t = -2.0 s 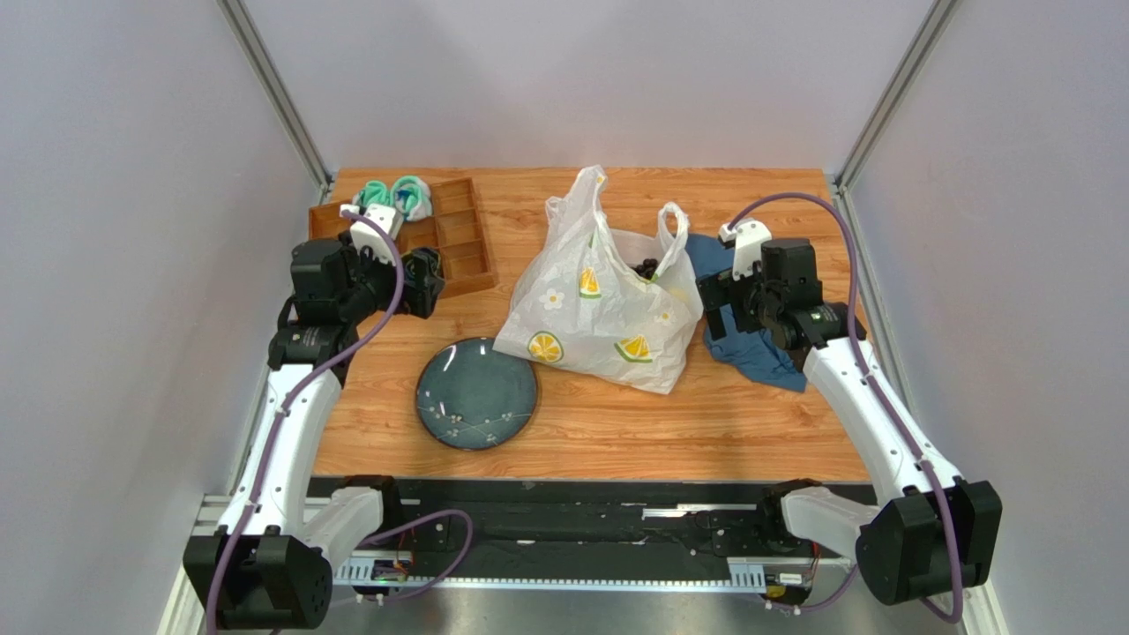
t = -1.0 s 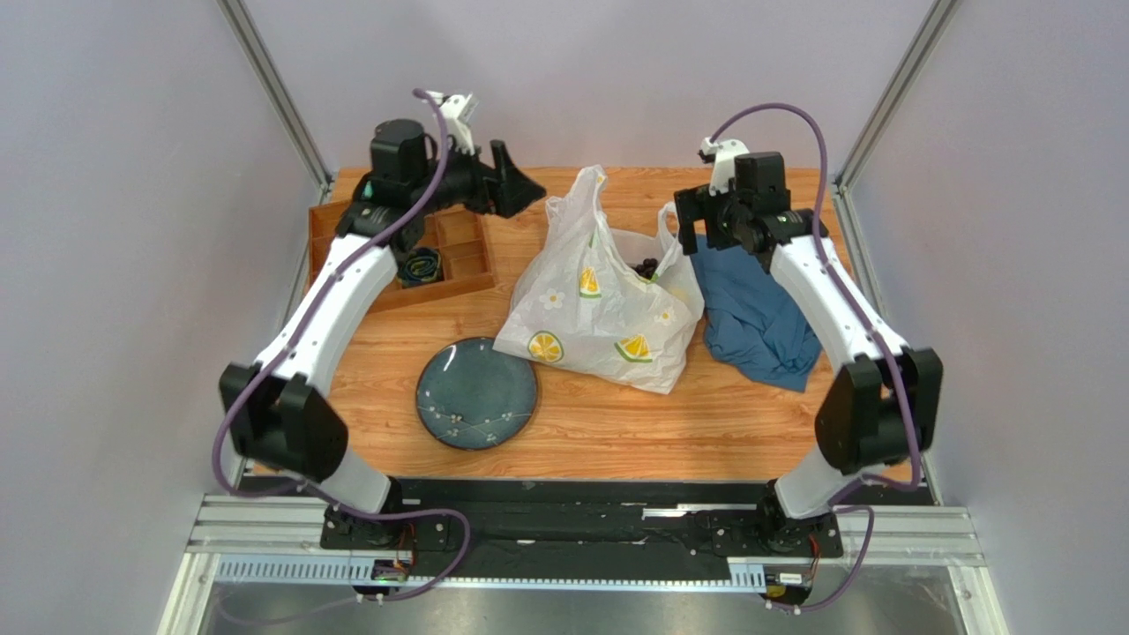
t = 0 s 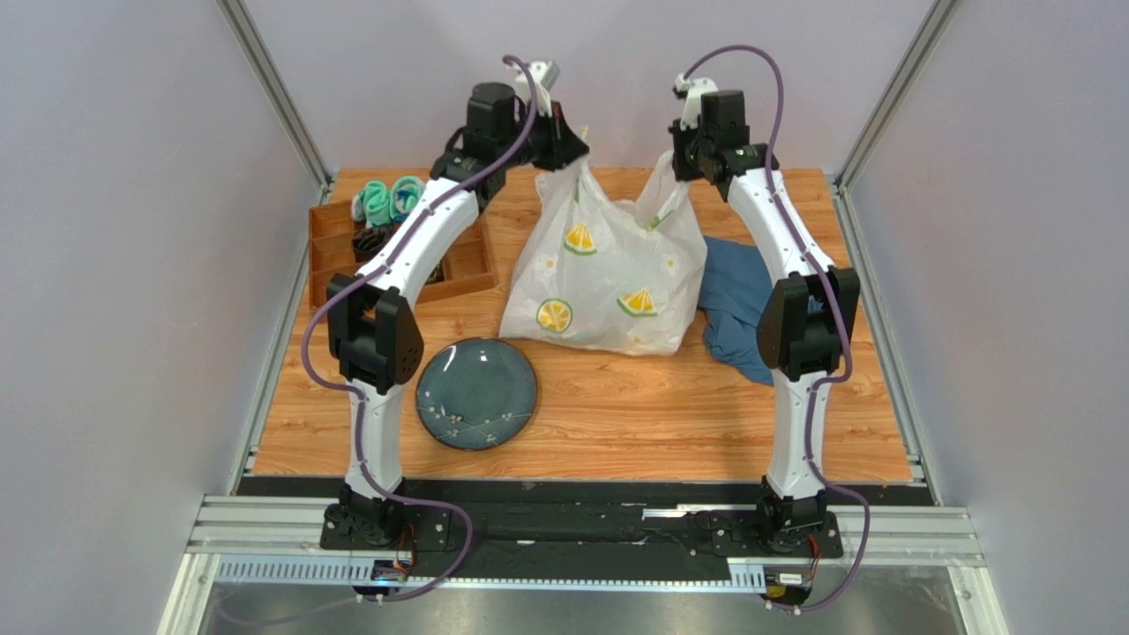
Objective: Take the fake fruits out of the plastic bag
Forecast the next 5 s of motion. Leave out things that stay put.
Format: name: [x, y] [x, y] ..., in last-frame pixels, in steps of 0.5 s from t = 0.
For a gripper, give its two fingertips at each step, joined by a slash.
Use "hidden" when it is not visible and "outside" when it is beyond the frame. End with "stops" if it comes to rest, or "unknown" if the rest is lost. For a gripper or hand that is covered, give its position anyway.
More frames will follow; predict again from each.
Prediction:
white plastic bag with lemon print: [605, 266] [607, 127] [604, 258] [602, 276] [602, 278] [599, 279] [594, 285] [589, 288] [584, 277] stops
watermelon slice: hidden hidden [550, 282] [550, 289] [550, 289] [553, 287] [558, 288] [558, 292] [582, 285] [563, 341] [490, 390]
robot's left gripper: [586, 146]/[586, 146] [548, 138]/[548, 138] [540, 301]/[542, 302] [505, 277]/[543, 288] [494, 307]/[536, 311] [523, 281]/[529, 282] [538, 272]/[538, 272] [534, 293]/[534, 293] [530, 273]/[530, 273] [466, 227]/[501, 230] [400, 260]/[440, 264]
robot's right gripper: [679, 164]/[679, 164] [712, 126]/[713, 126] [698, 333]/[725, 325] [645, 262]/[671, 245] [599, 305]/[613, 293] [580, 309]/[592, 304] [557, 294]/[585, 290] [548, 295]/[570, 292] [594, 286]/[607, 282] [576, 340]/[583, 327] [499, 388]/[501, 377]

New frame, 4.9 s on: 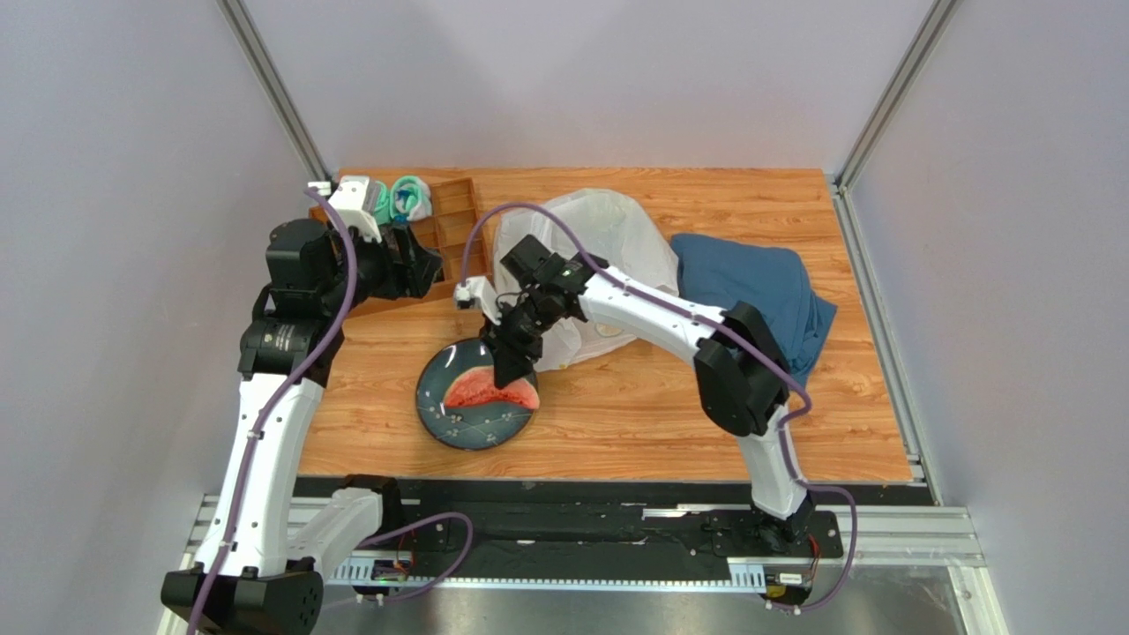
white plastic bag with lemon print: [582, 279] [582, 279] [582, 279] [582, 279] [582, 279] [582, 279] [582, 279] [594, 274] [618, 288] [618, 307] [610, 313]
watermelon slice: [490, 390] [485, 390] [472, 354] [471, 351] [480, 359] [484, 365] stops
black grape bunch: hidden hidden hidden hidden hidden hidden hidden [624, 266] [631, 271] [631, 295] [631, 295]
brown longan cluster: hidden hidden hidden hidden [586, 272] [586, 272] [586, 272] [588, 268] [604, 281] [602, 303] [600, 305]
dark red fruit: hidden hidden hidden hidden hidden hidden hidden hidden [584, 289] [569, 308] [563, 317]
robot's left gripper: [401, 253]/[440, 257] [389, 309]/[430, 325] [395, 310]/[434, 325] [396, 309]/[435, 324] [397, 310]/[435, 325] [413, 297]/[451, 307] [510, 268]/[549, 280] [541, 278]/[541, 278] [559, 255]/[559, 255] [544, 314]/[544, 314] [544, 313]/[544, 313]
robot's right gripper: [499, 383]/[500, 371] [492, 382]/[495, 371] [481, 344]/[486, 332] [480, 344]/[484, 332] [488, 359]/[494, 332] [539, 297]/[559, 263] [618, 332]/[647, 300] [680, 305]/[685, 300] [759, 262]/[763, 260] [656, 282]/[668, 271] [637, 308]/[640, 305]

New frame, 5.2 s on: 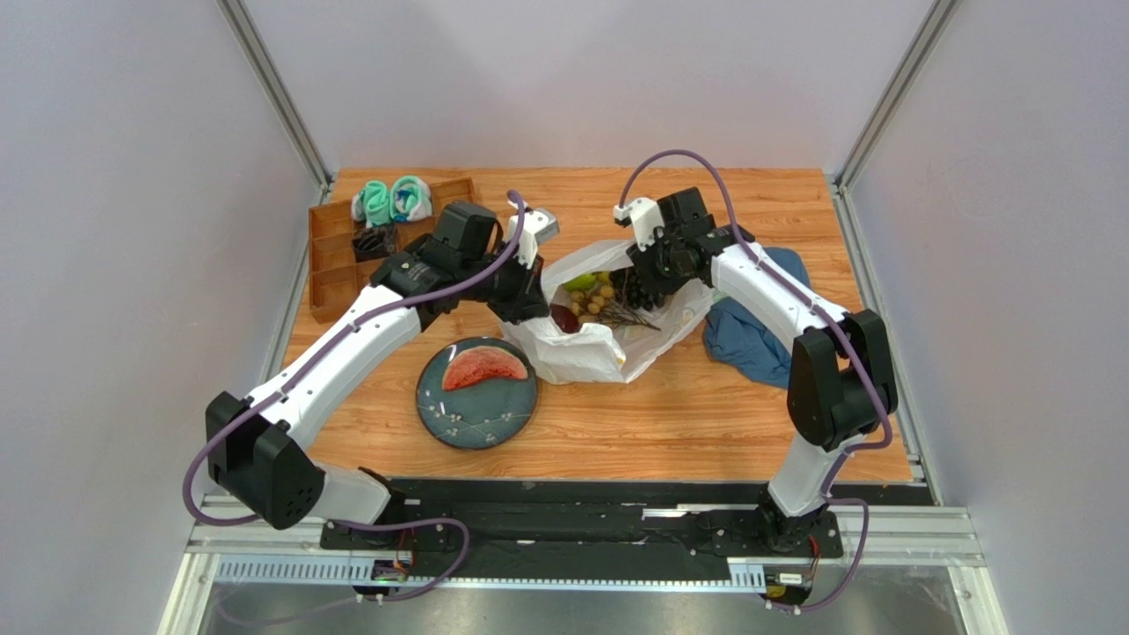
white plastic bag with lemon print: [607, 312] [595, 300] [605, 288] [621, 278] [625, 267] [637, 265] [637, 265] [635, 265] [632, 267] [630, 274] [625, 289]
yellow mango: hidden [658, 275] hidden [639, 243] [569, 308] [450, 385] [439, 411] [448, 408] stops
yellow pear: hidden [605, 273] [609, 259] [614, 242] [616, 240] [617, 240] [617, 240] [617, 240] hidden [618, 247] [616, 261]
black grape bunch: [632, 288] [630, 279] [634, 270] [637, 269] [631, 261] [630, 263] [630, 263] [630, 263] hidden [632, 267] [631, 281]
robot's left gripper: [549, 312]/[549, 312] [565, 301]/[565, 301] [568, 299]/[568, 299] [582, 258]/[582, 258] [464, 183]/[508, 200] [408, 215]/[457, 234] [405, 232]/[454, 250] [414, 235]/[460, 252] [430, 188]/[475, 204] [555, 215]/[593, 229] [546, 296]/[546, 296]
robot's right gripper: [647, 291]/[655, 285] [644, 276]/[665, 256] [656, 264]/[672, 245] [656, 258]/[674, 237] [583, 333]/[590, 298] [469, 417]/[476, 394] [446, 426]/[461, 407] [440, 430]/[467, 398] [540, 252]/[569, 226] [637, 256]/[679, 244] [665, 361]/[698, 352]

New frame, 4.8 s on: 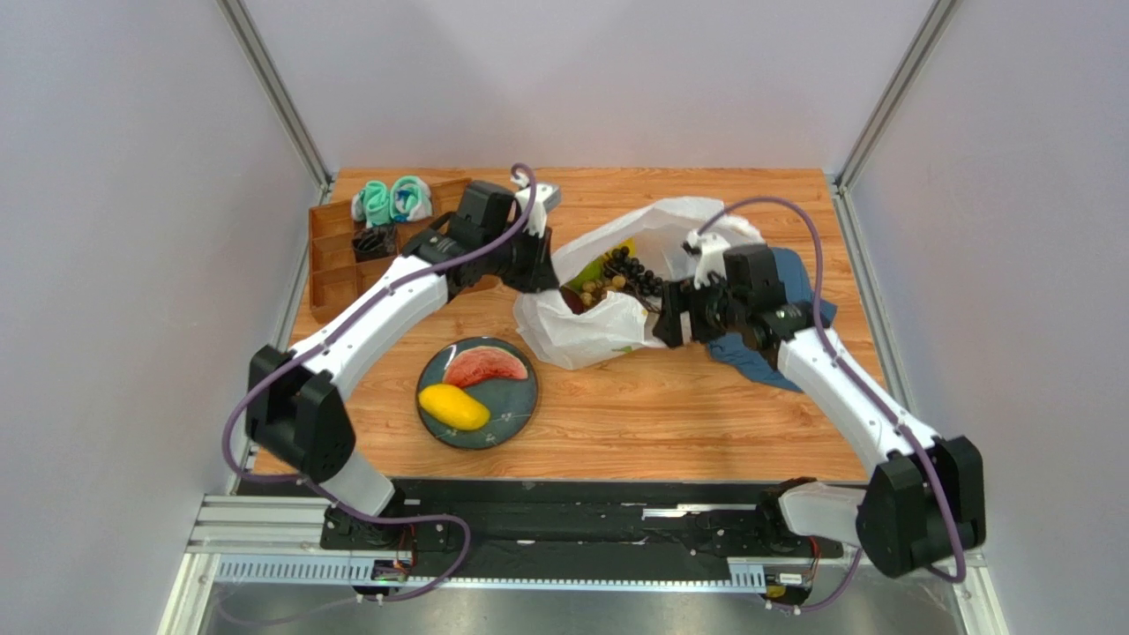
white plastic bag with lemon print: [630, 284] [618, 298] [599, 302] [593, 298] [590, 297] [584, 300] [582, 297] [582, 295] [584, 288] [591, 283] [593, 284]
green apple: [587, 275] [572, 298] [569, 297] [568, 290] [564, 293] [559, 296] [566, 291] [568, 293] [576, 258] [514, 357] [501, 395]
black grape bunch: [635, 275] [623, 291] [620, 288] [613, 285] hidden hidden hidden hidden [612, 291] hidden [612, 286]
brown longan cluster: [609, 291] [605, 310] [601, 308] hidden [590, 331] [598, 327] [598, 315] [596, 311] [608, 309] hidden [612, 307]
dark red fruit: [573, 300] hidden hidden hidden [559, 317] [556, 317] hidden hidden hidden hidden hidden
robot's left gripper: [558, 282]/[558, 282] [552, 297]/[552, 297] [550, 304]/[550, 304] [552, 263]/[552, 263] [534, 307]/[534, 307] [521, 296]/[521, 296] [529, 289]/[529, 289] [529, 287]/[529, 287] [535, 249]/[537, 249] [473, 202]/[513, 207] [413, 221]/[457, 225]
robot's right gripper: [653, 331]/[689, 319] [648, 300]/[676, 292] [608, 261]/[642, 253] [609, 243]/[631, 238] [572, 376]/[585, 362] [571, 313]/[590, 298] [549, 304]/[578, 281] [547, 289]/[566, 275] [585, 233]/[605, 209] [511, 362]/[514, 336] [496, 409]/[497, 383]

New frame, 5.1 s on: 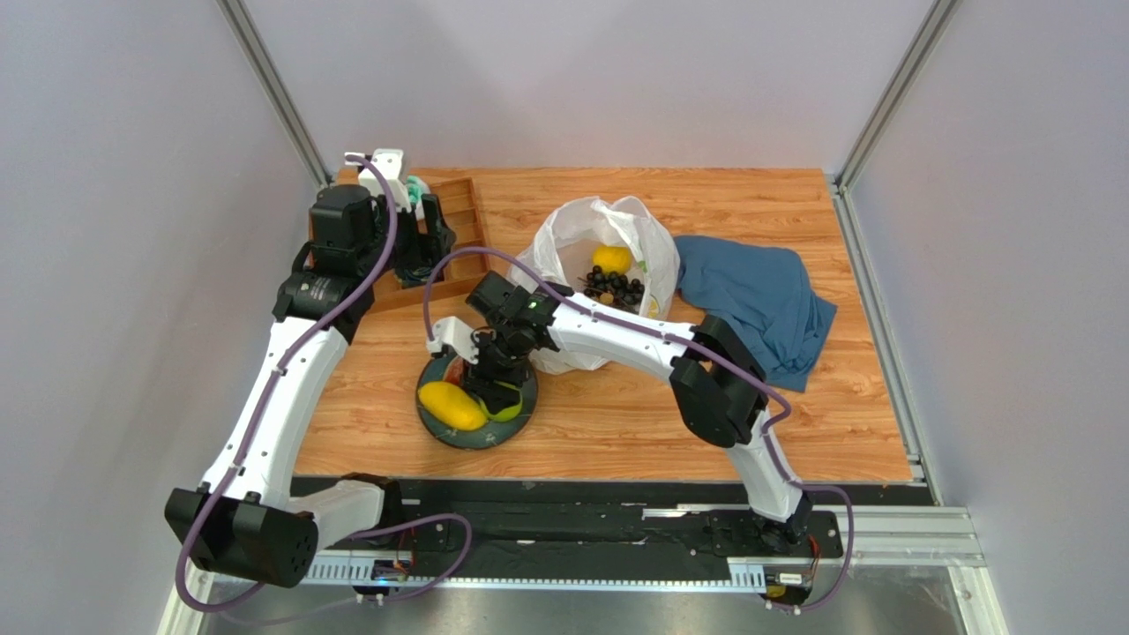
white plastic bag with lemon print: [593, 284] [593, 284] [593, 284] [592, 285] [586, 291] [586, 292] [594, 284] [590, 282] [607, 274] [614, 287] [609, 309]
green apple: [501, 400] [480, 393] [474, 391] [487, 386] stops
yellow pear: [612, 259] [612, 259] [612, 259] [612, 259] hidden hidden [610, 257] [601, 247] [613, 246] [632, 300] [641, 351]
brown longan cluster: [612, 307] [612, 307] [612, 307] [612, 307] [612, 309] [610, 311] [612, 302] [607, 289] [603, 283] [590, 291] [596, 296]
robot's left gripper: [412, 231]/[455, 235] [414, 236]/[455, 239] [417, 235]/[458, 238] [388, 160]/[437, 165] [463, 173]/[505, 181] [536, 244]/[566, 252] [561, 251]/[561, 251] [572, 263]/[572, 263] [571, 236]/[571, 236] [578, 227]/[578, 227] [579, 252]/[579, 252]
robot's right gripper: [493, 410]/[494, 383] [471, 403]/[471, 376] [463, 401]/[463, 372] [465, 387]/[472, 337] [569, 275]/[592, 241] [585, 291]/[601, 279] [606, 263]/[648, 252] [589, 244]/[612, 237] [598, 243]/[626, 234] [621, 307]/[647, 293] [625, 359]/[651, 337]

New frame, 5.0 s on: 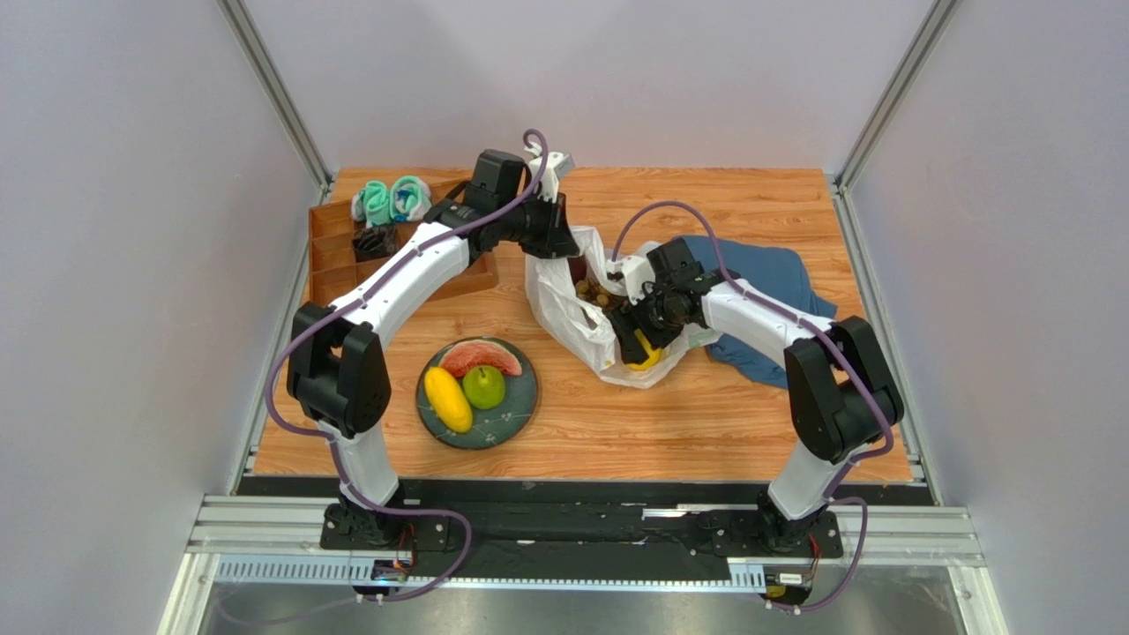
yellow pear: [642, 351] [626, 344] [612, 342] [610, 344] [613, 331] [609, 335] [528, 389] [501, 372] [505, 371] stops
robot's left gripper: [579, 251]/[579, 251] [583, 256]/[583, 256] [575, 255]/[575, 255] [571, 257]/[571, 257] [575, 257]/[575, 257] [568, 237]/[591, 248] [486, 197]/[521, 210] [451, 222]/[487, 232] [459, 226]/[493, 234] [460, 223]/[494, 231] [477, 226]/[514, 240]
robot's right gripper: [625, 359]/[650, 337] [615, 339]/[643, 313] [586, 336]/[608, 307] [597, 358]/[616, 322] [609, 351]/[624, 319] [611, 357]/[625, 319] [532, 413]/[535, 377] [497, 391]/[509, 361] [497, 391]/[514, 365] [493, 388]/[513, 356] [541, 354]/[557, 308]

